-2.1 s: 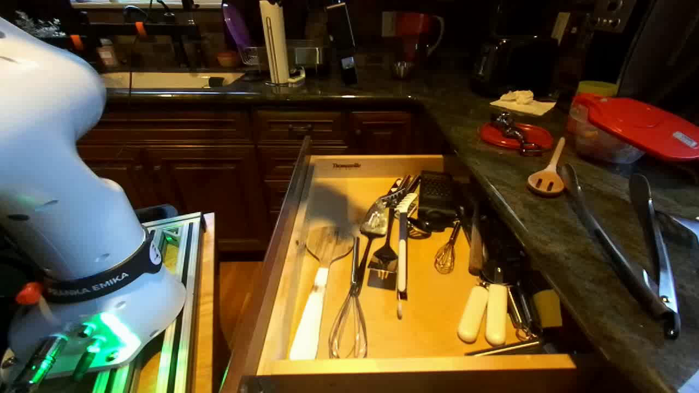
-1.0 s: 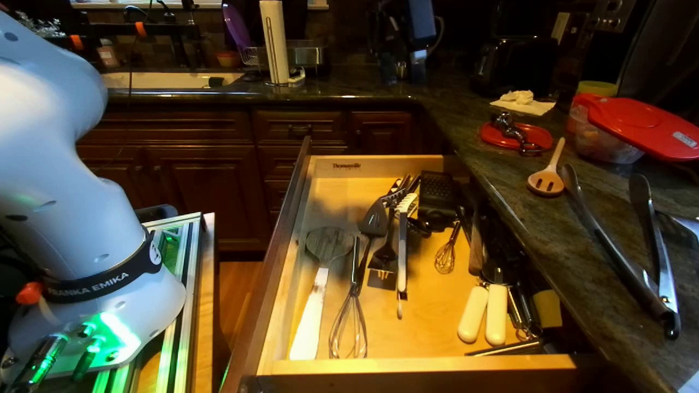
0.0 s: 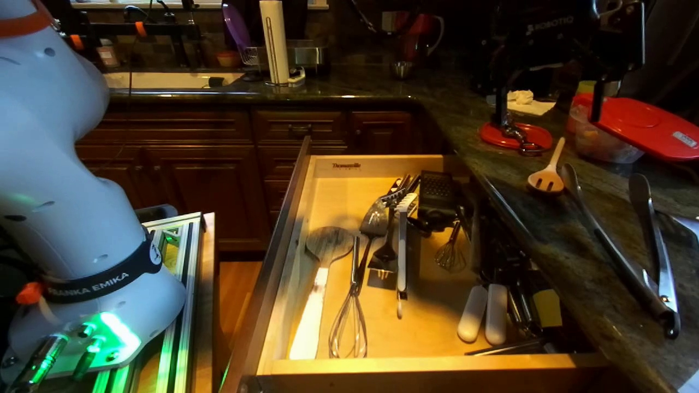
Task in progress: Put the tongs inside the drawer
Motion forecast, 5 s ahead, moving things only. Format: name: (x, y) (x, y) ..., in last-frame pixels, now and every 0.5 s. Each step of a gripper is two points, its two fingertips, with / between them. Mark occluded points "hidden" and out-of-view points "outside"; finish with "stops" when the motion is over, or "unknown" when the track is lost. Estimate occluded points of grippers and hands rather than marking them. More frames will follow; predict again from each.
black and steel tongs: (631, 249) (631, 249) (631, 249) (631, 249) (631, 249) (631, 249) (631, 249) (631, 249) (625, 240) (614, 218) (565, 214)
gripper: (594, 121)/(506, 126) (599, 124)/(511, 128) (628, 161)/(541, 156) (686, 209)/(587, 195) (689, 234)/(599, 215) (666, 236)/(618, 226) (685, 249)/(630, 237) (665, 260)/(637, 253) (658, 255)/(645, 252) (649, 231)/(634, 226) (592, 223)/(578, 219)

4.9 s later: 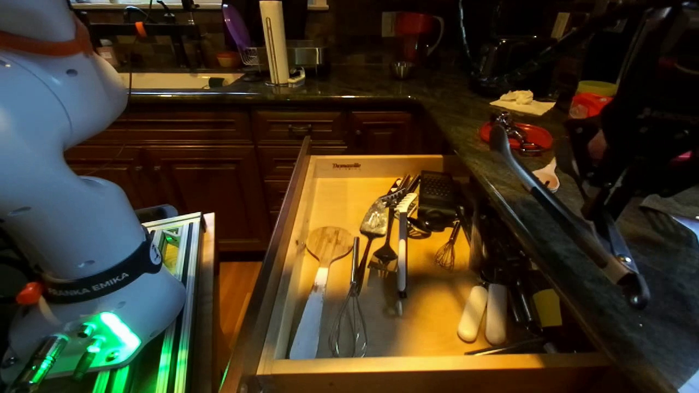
black and steel tongs: (576, 215) (495, 205) (448, 203) (442, 216) (437, 229) (432, 242) (446, 257) (453, 270) stops
gripper: (603, 223)/(589, 220) (510, 211)/(499, 209) (469, 212)/(459, 210) (470, 212)/(461, 210) (450, 223)/(442, 221) (449, 253)/(441, 251) (465, 271)/(457, 269) (472, 282)/(465, 280) (480, 287)/(471, 284) (482, 289)/(446, 276) (506, 274)/(448, 253)

